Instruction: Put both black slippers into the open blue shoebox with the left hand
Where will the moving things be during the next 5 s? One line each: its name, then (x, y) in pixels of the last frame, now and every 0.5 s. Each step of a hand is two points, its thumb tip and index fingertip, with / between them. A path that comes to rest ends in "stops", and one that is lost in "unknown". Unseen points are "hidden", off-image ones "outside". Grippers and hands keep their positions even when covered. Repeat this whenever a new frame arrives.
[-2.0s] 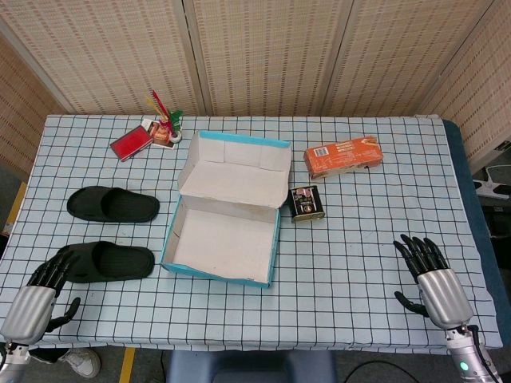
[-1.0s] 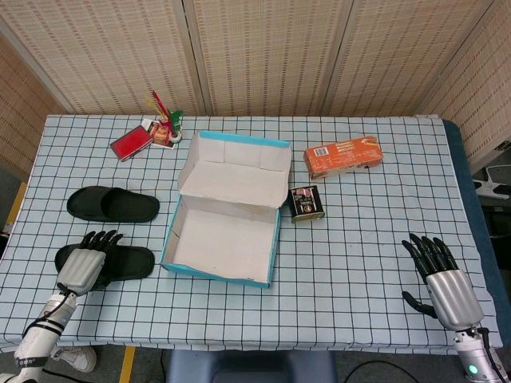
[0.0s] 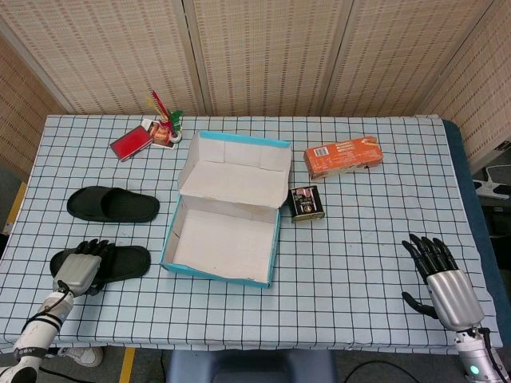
black slipper: (101, 263) (100, 263) (95, 259) (91, 255) (88, 219) (165, 202) (232, 225) (224, 229) (216, 227) (216, 230) (224, 234)
open blue shoebox: (228, 210) (228, 210) (227, 209) (227, 209) (227, 209) (227, 209) (227, 209) (227, 209) (218, 204) (214, 205) (224, 209)
left hand: (103, 286)/(115, 244) (101, 284)/(114, 243) (98, 281)/(110, 242) (94, 276)/(102, 239) (94, 243)/(99, 203) (162, 230)/(176, 188) (224, 250)/(244, 213) (218, 250)/(236, 215) (213, 247)/(228, 211) (213, 251)/(229, 216) (218, 255)/(244, 215)

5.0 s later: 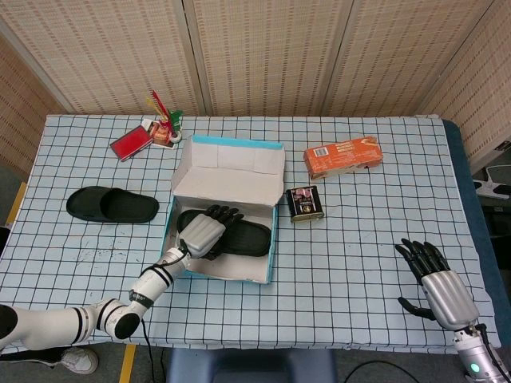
black slipper: (113, 205) (113, 205) (113, 205) (113, 205) (113, 205) (113, 205) (111, 200) (109, 187) (141, 183) (194, 232) (215, 247)
left hand: (218, 255)/(244, 215) (215, 255)/(242, 214) (133, 214)/(149, 166) (86, 220)/(92, 176) (96, 224)/(98, 187) (98, 224)/(102, 188) (97, 219)/(100, 183) (93, 207)/(93, 172) (126, 204)/(120, 167) (168, 248)/(177, 208) (185, 259)/(197, 221)
right hand: (398, 298)/(395, 245) (398, 298)/(395, 245) (398, 299)/(394, 247) (394, 302)/(390, 250) (394, 302)/(389, 250) (394, 301)/(389, 249) (393, 301)/(389, 249) (393, 301)/(388, 250) (389, 302)/(382, 251) stops

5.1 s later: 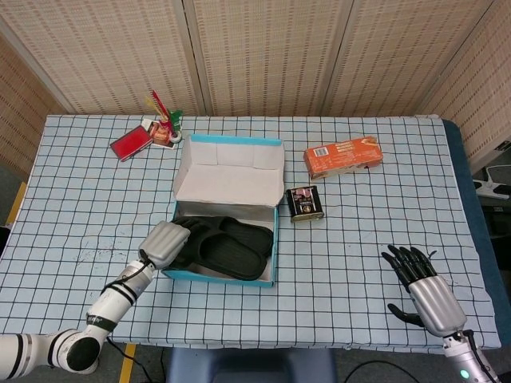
black slipper: (225, 236) (226, 232) (228, 229) (227, 228) (224, 224) (215, 219) (216, 219) (230, 221) (233, 222) stops
black slipper: (219, 251) (224, 243) (231, 236) (235, 236) (232, 237) (223, 236) (223, 236) (240, 236) (242, 239) stops
open blue shoebox: (225, 210) (226, 207) (227, 204) (226, 203) (222, 200) (213, 196) (213, 196) (228, 198) stops
left hand: (188, 262)/(201, 223) (197, 255)/(208, 218) (200, 252)/(209, 214) (203, 254)/(212, 215) (206, 255)/(216, 217) (204, 254)/(213, 219) (204, 254)/(214, 221) (210, 256)/(225, 219) (204, 255)/(224, 211) (224, 253)/(245, 209) (247, 253)/(267, 217)
right hand: (389, 305)/(382, 253) (389, 304)/(381, 253) (388, 305)/(380, 254) (387, 305)/(379, 254) (386, 305)/(378, 254) (386, 307)/(378, 255) (386, 308)/(378, 256) (386, 309)/(378, 257) (385, 308)/(376, 257) stops

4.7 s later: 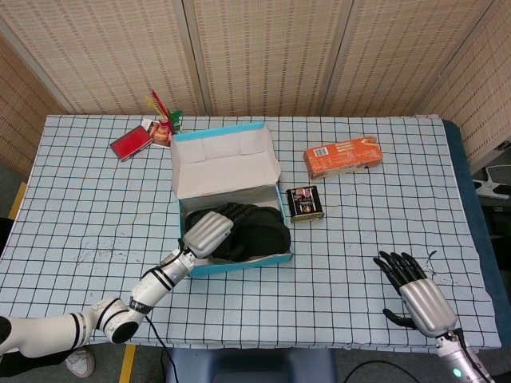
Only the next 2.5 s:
black slipper: (242, 240) (245, 243) (230, 250) (225, 252) (221, 249) (221, 249)
left hand: (235, 251)/(257, 208) (255, 254)/(274, 223) (251, 257)/(268, 228) (249, 259)/(266, 230) (246, 259)/(263, 231) (246, 254)/(274, 213)

